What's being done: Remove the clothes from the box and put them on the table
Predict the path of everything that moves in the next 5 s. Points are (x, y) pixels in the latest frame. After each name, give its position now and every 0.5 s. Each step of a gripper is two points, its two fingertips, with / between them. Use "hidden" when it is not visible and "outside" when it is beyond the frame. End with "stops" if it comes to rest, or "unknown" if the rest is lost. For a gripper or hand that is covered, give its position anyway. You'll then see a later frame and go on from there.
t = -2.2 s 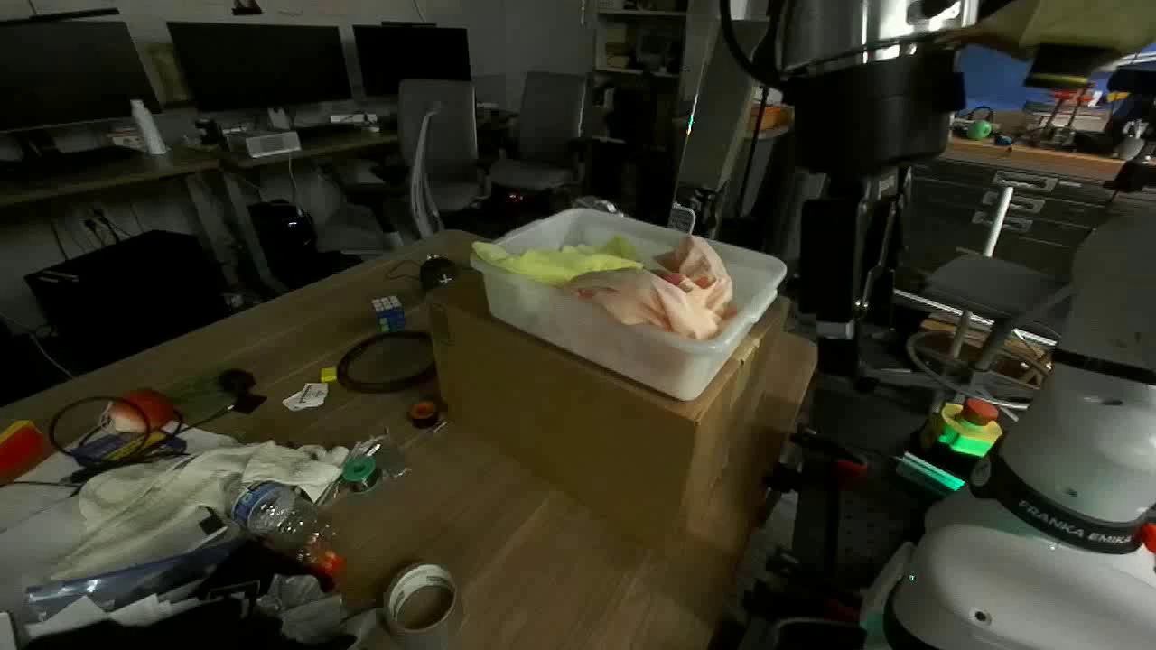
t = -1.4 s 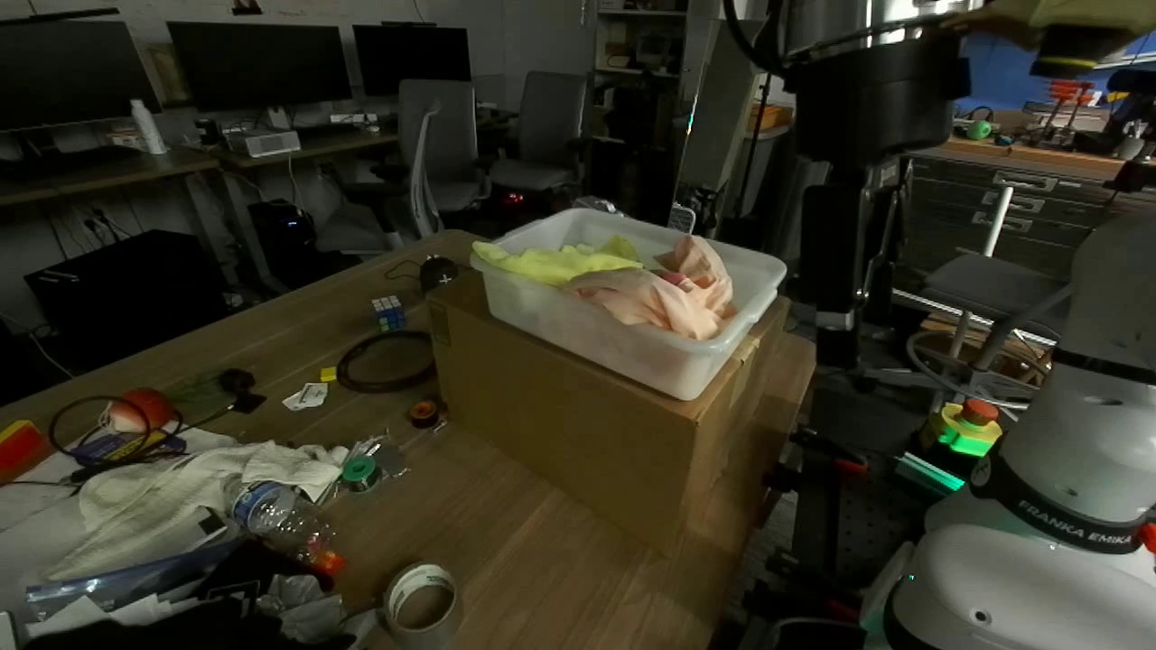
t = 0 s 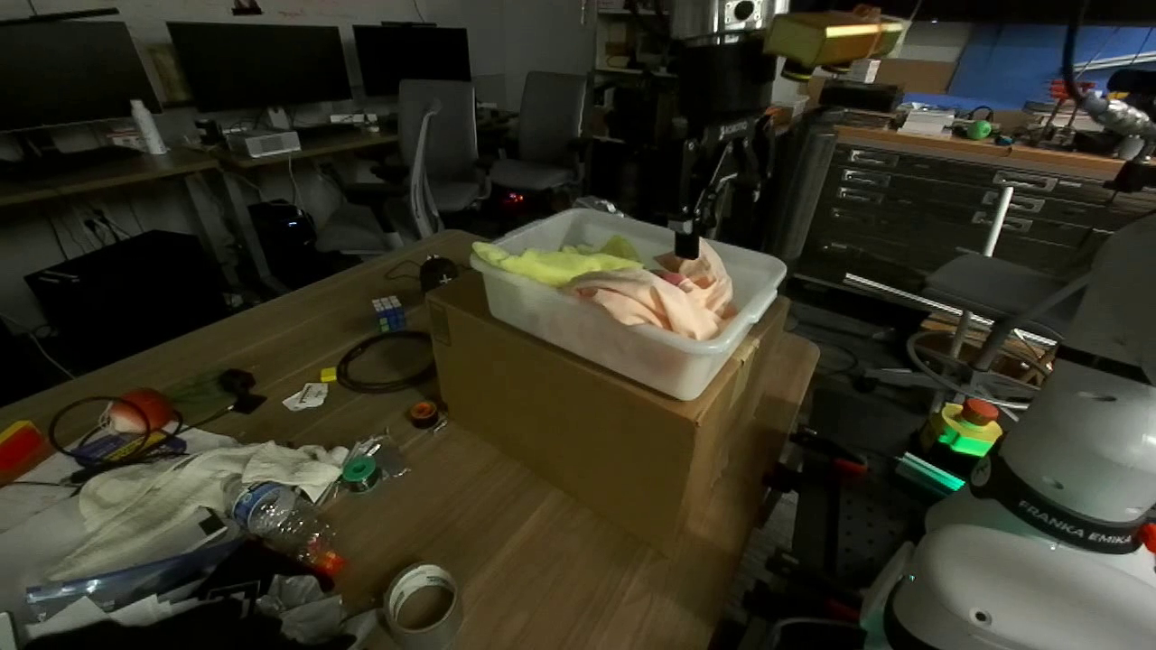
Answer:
peach garment: (654, 302) (654, 302) (653, 302) (652, 302) (655, 306) (659, 306) (655, 298) (637, 263) (635, 159) (628, 121) (552, 217)
pink garment: (647, 298) (647, 298) (647, 298) (647, 298) (651, 304) (654, 307) (652, 300) (639, 253) (607, 137) (566, 83) (503, 172)
gripper: (738, 228)/(688, 255) (719, 258)/(690, 298) (698, 268)/(680, 307) (661, 267)/(645, 303) (658, 289)/(650, 325) (660, 303)/(656, 333) (660, 308)/(656, 317) (653, 251)/(649, 255) (663, 107)/(655, 108) outside (587, 112)/(575, 116)

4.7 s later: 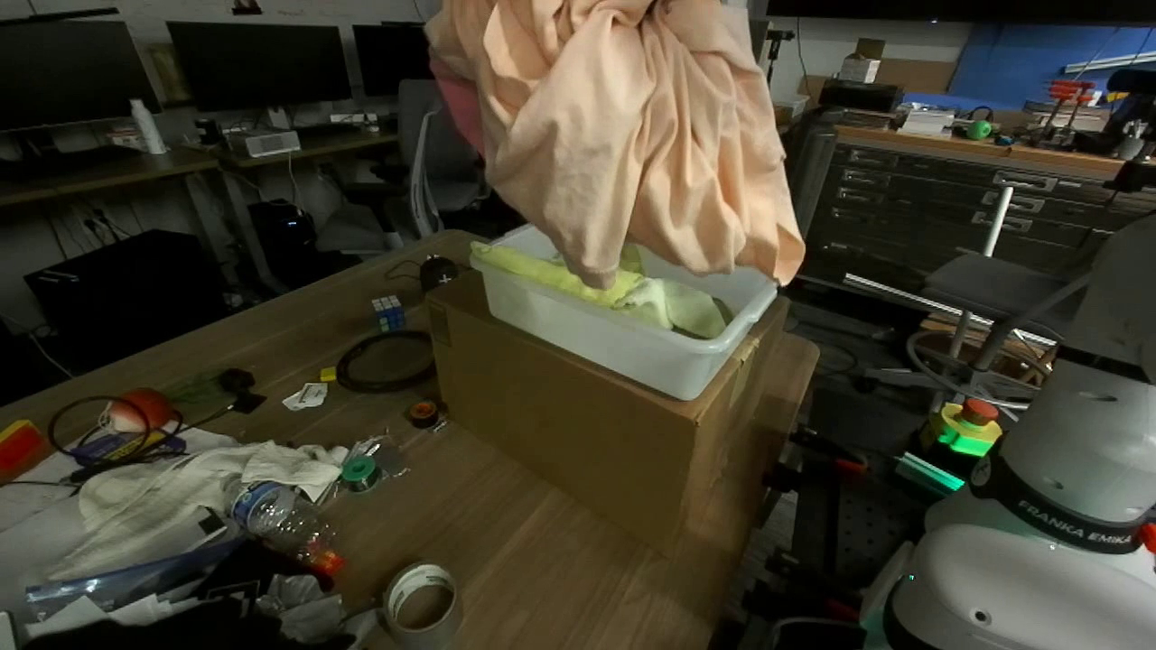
peach garment: (623, 126) (527, 274) (569, 587) hidden hidden hidden hidden hidden hidden hidden hidden
pink garment: (551, 81) (485, 226) (495, 491) (504, 598) stops
gripper: (647, 10)/(635, 9) (546, 162)/(534, 168) (538, 239)/(514, 267) (587, 180)/(540, 224) (666, 167)/(610, 190) (695, 199)/(644, 219) (685, 204)/(657, 236) (635, 214)/(606, 241) (617, 239)/(595, 267) (614, 257)/(607, 288) (611, 269)/(612, 300)

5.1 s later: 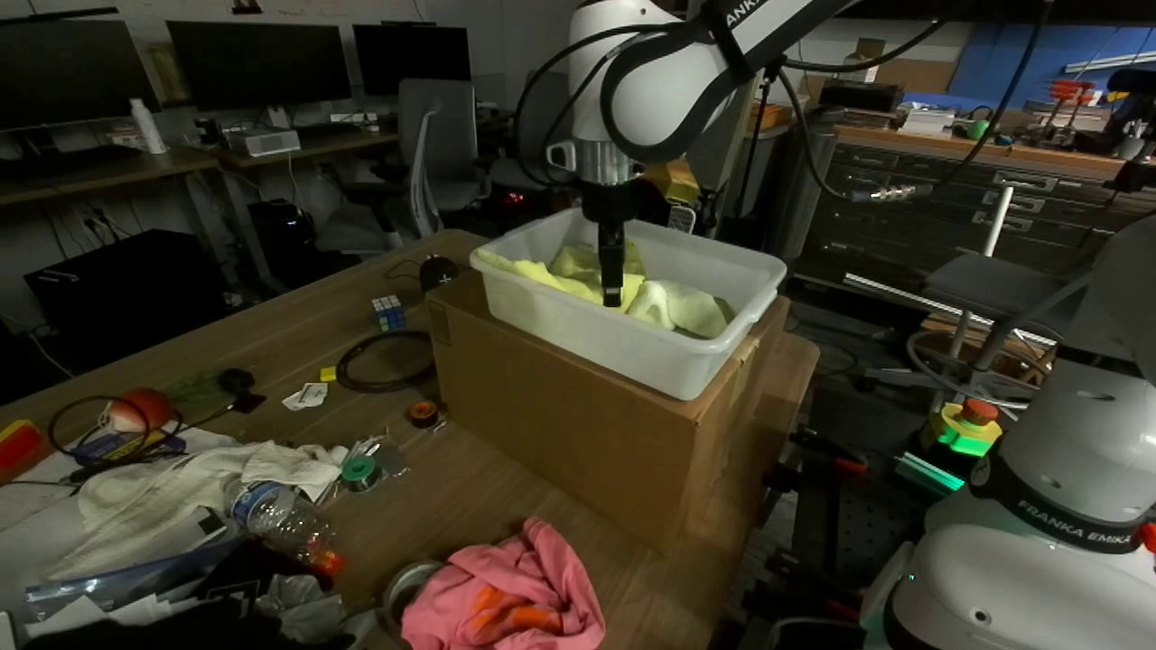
yellow cloth: (573, 283) (576, 289) (574, 287) (564, 240) (554, 194) (533, 174) (492, 208) (458, 336) (462, 515) (508, 599) (508, 599)
pale green cloth: (670, 309) (672, 312) (672, 311) (660, 272) (649, 233) (637, 222) (624, 266) (626, 368) (634, 517) (629, 628) (629, 628)
gripper: (611, 271)/(613, 303) (611, 283)/(613, 310) (610, 295)/(610, 304) (615, 282)/(614, 286) (617, 202)/(613, 205) (614, 108)/(607, 107) (588, 115)/(580, 115) (543, 216)/(534, 223) (551, 232)/(519, 278) (602, 208)/(547, 262) (734, 182)/(672, 226)

